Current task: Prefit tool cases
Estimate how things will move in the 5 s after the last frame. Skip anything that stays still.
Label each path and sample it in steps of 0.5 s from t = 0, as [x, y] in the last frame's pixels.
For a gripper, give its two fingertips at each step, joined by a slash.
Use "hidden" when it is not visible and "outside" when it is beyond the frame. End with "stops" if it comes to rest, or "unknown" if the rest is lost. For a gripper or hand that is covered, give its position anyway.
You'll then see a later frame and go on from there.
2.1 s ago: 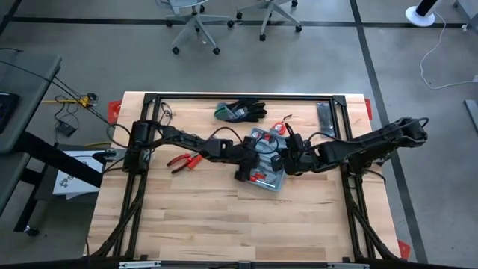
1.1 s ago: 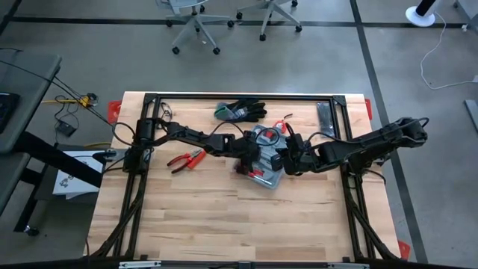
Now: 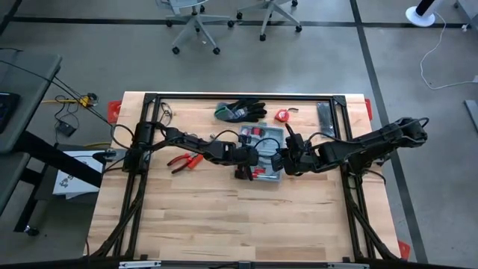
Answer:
grey plastic tool case: [261, 153] [252, 151] [249, 150] [249, 150] [248, 146] [242, 151] stops
long red-handled screwdriver: [259, 176] [252, 173] [249, 173] [248, 172] [247, 168] [241, 173] stops
stubby red screwdriver: hidden [236, 167] [236, 168] hidden [235, 163] [228, 168] stops
stubby red screwdriver: [261, 170] [254, 168] [251, 167] [251, 167] [251, 163] [245, 168] stops
robot's left gripper: [251, 157]/[251, 158] [242, 153]/[242, 154] [242, 156]/[242, 158] [243, 148]/[243, 157] [241, 147]/[241, 153] [237, 151]/[237, 152] [225, 146]/[225, 147] [195, 143]/[195, 144] [185, 148]/[188, 152] [199, 143]/[202, 146] [223, 154]/[225, 158]
robot's right gripper: [278, 149]/[278, 149] [279, 148]/[279, 148] [279, 147]/[279, 147] [279, 147]/[279, 147] [279, 148]/[279, 148] [280, 148]/[280, 148] [280, 148]/[280, 148] [280, 148]/[280, 148] [280, 148]/[280, 148] [280, 147]/[280, 147] [260, 157]/[260, 157]

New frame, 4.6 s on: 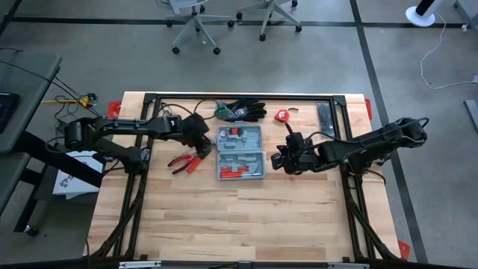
long red-handled screwdriver: [239, 175] [239, 175] [239, 175] [239, 175] [238, 178] [240, 187] [238, 192] [241, 189] stops
robot's left gripper: [207, 143]/[210, 146] [223, 159]/[225, 163] [229, 174]/[229, 179] [230, 172]/[230, 177] [230, 172]/[230, 177] [229, 172]/[229, 178] [234, 173]/[234, 179] [229, 180]/[231, 187] [236, 188]/[240, 193] [236, 186]/[242, 191] [232, 194]/[237, 198]
robot's right gripper: [278, 146]/[278, 146] [256, 161]/[256, 161] [250, 171]/[250, 171] [253, 174]/[253, 174] [257, 178]/[257, 178] [257, 179]/[257, 179] [253, 178]/[253, 178] [259, 172]/[259, 172] [270, 165]/[270, 165] [286, 162]/[286, 162] [288, 162]/[288, 162]

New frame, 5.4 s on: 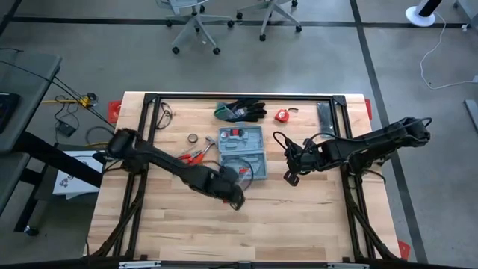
long red-handled screwdriver: [235, 187] [208, 165] [187, 148] [180, 145] stops
robot's left gripper: [233, 190]/[235, 192] [193, 150]/[196, 152] [181, 146]/[183, 149] [179, 140]/[187, 146] [220, 154]/[223, 163] [229, 164]/[230, 173] [228, 167]/[228, 176] [228, 167]/[229, 176] [228, 170]/[229, 173] [235, 167]/[236, 170] [236, 166]/[236, 169]
robot's right gripper: [288, 162]/[288, 162] [283, 160]/[283, 160] [283, 154]/[283, 154] [278, 148]/[278, 148] [263, 158]/[263, 158] [259, 163]/[259, 163] [259, 163]/[259, 163] [259, 164]/[259, 164] [260, 164]/[260, 164] [261, 164]/[261, 164] [259, 169]/[259, 169]

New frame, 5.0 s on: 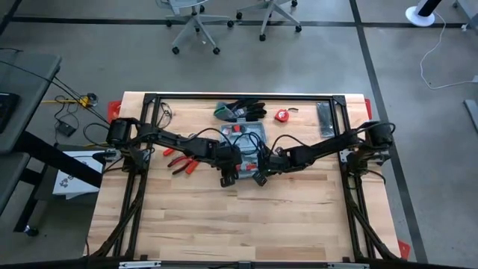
stubby red screwdriver: [234, 168] hidden hidden hidden hidden hidden hidden [204, 173] stops
robot's left gripper: [236, 166]/[236, 169] [237, 168]/[237, 168] [230, 168]/[230, 169] [220, 166]/[220, 166] [204, 176]/[204, 176] [206, 174]/[207, 176] [225, 167]/[226, 169] [240, 172]/[240, 174] [246, 171]/[247, 173] [247, 161]/[247, 170] [249, 165]/[249, 176]

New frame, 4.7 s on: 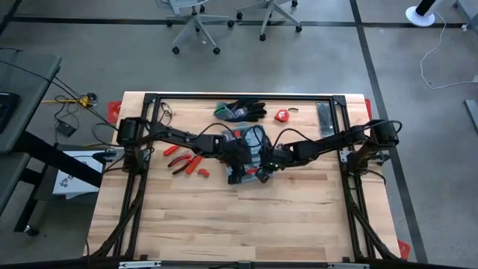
robot's left gripper: [248, 163]/[248, 174] [250, 166]/[249, 176] [250, 171]/[250, 175] [250, 172]/[250, 175] [249, 167]/[250, 176] [250, 170]/[250, 175] [230, 171]/[231, 178] [223, 173]/[225, 179] [227, 175]/[229, 180] [233, 175]/[235, 180] [233, 173]/[235, 178]
robot's right gripper: [260, 165]/[260, 165] [262, 165]/[262, 165] [265, 165]/[265, 165] [266, 166]/[266, 166] [266, 166]/[266, 166] [259, 169]/[259, 168] [253, 173]/[255, 168] [253, 177]/[255, 172] [253, 177]/[255, 172] [252, 179]/[253, 174] [260, 175]/[261, 170]

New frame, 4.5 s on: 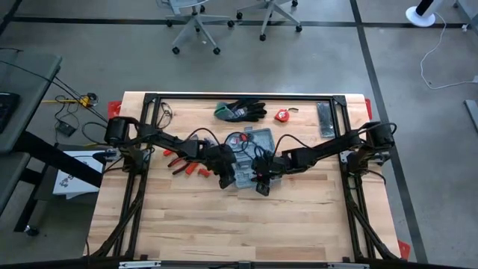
grey plastic tool case: [253, 158] [255, 157] [257, 156] [259, 155] [264, 155] [266, 155] [267, 155] [265, 155] [263, 159] [260, 164] [258, 170]
robot's left gripper: [233, 175]/[235, 180] [233, 173]/[235, 178] [235, 171]/[237, 176] [236, 171]/[238, 176] [235, 170]/[238, 175] [246, 167]/[247, 172] [247, 159]/[249, 165] [253, 166]/[254, 171] [250, 171]/[251, 177] [245, 174]/[246, 179] [241, 186]/[242, 191]
robot's right gripper: [252, 179]/[253, 174] [260, 175]/[261, 170] [259, 178]/[259, 172] [263, 176]/[263, 175] [263, 171]/[263, 171] [263, 172]/[263, 169] [263, 174]/[265, 167] [265, 175]/[266, 172] [265, 173]/[266, 171] [271, 162]/[273, 160] [278, 156]/[280, 154]

